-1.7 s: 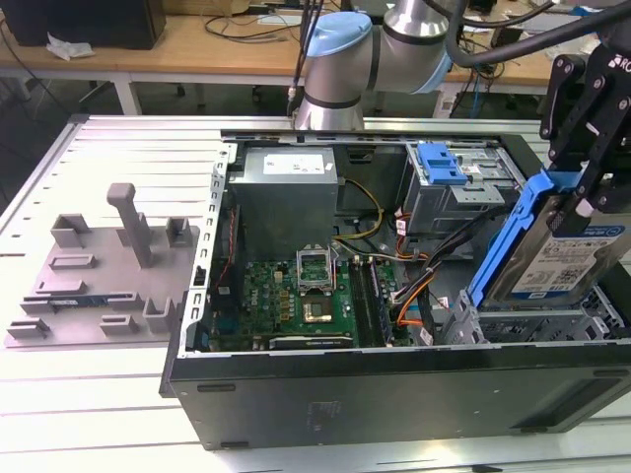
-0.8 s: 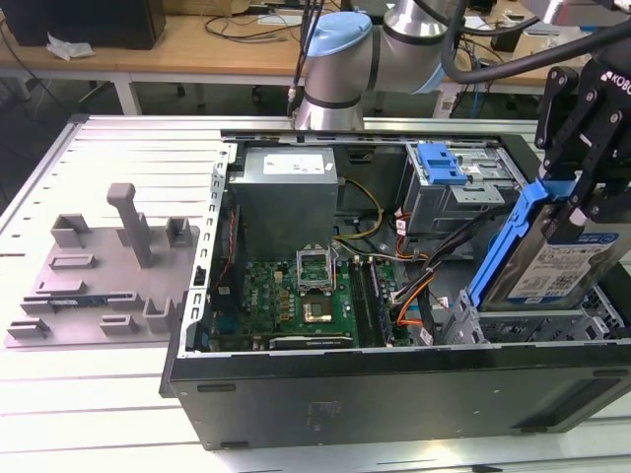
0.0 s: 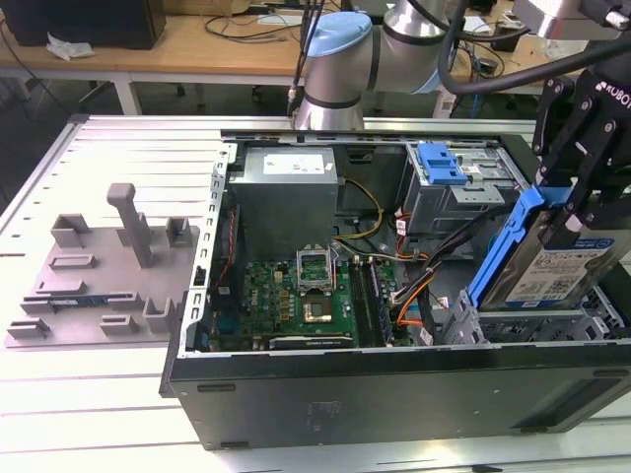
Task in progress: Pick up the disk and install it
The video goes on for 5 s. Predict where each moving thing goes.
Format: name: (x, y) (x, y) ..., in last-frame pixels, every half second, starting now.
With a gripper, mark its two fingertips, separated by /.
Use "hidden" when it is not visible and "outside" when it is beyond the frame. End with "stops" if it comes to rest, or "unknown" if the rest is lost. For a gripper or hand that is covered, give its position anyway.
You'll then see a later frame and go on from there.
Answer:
hard disk in blue caddy: (548, 257) (546, 261) (545, 264) (543, 268) (540, 272) (537, 276) (532, 285) (512, 315) (501, 333) stops
gripper: (536, 219)/(551, 243) (534, 223)/(549, 247) (532, 226)/(547, 251) (530, 229)/(545, 254) (527, 235)/(541, 259) (524, 241)/(537, 266) (521, 239)/(539, 271) stops

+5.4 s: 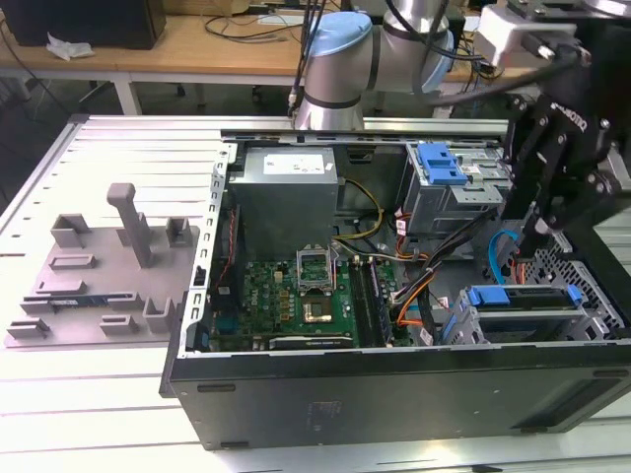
gripper: (509, 220)/(526, 246) (511, 218)/(529, 242) (516, 216)/(535, 237) (523, 211)/(543, 228) (529, 202)/(550, 218) (540, 196)/(561, 211) (538, 198)/(556, 213) (550, 203)/(568, 217) (544, 208)/(557, 222) (552, 214)/(566, 227) (548, 223)/(561, 236)

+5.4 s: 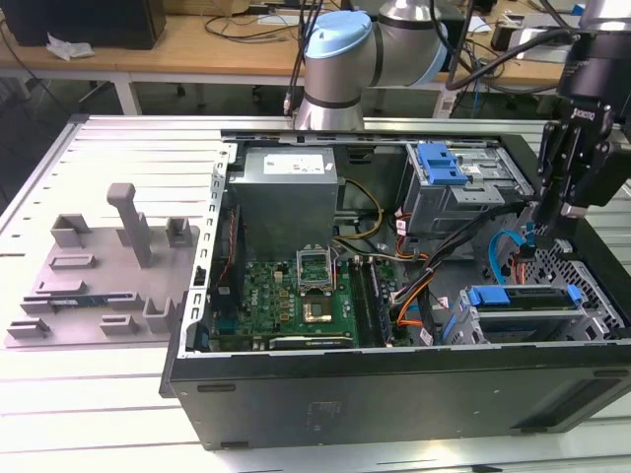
gripper: (546, 225)/(558, 238) (542, 227)/(554, 239) (545, 232)/(552, 239) (545, 237)/(552, 244) (540, 232)/(547, 238) (539, 228)/(545, 233) (538, 229)/(545, 235) (541, 235)/(548, 241) stops

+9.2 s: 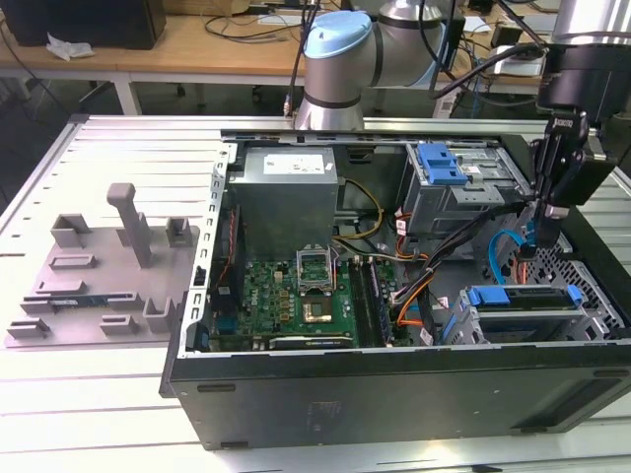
black power connector with orange wires: (528, 250) (530, 254) (532, 257) (533, 260) (534, 261) (535, 261) (536, 262) (536, 262) (537, 263) (539, 265) (544, 268)
gripper: (543, 237)/(546, 239) (547, 245)/(549, 247) (550, 250)/(552, 253) (550, 255)/(553, 258) (548, 258)/(551, 261) (545, 257)/(548, 261) (543, 258)/(546, 261) (546, 260)/(548, 264) (548, 261)/(551, 265) (548, 263)/(551, 267) (552, 265)/(556, 269)

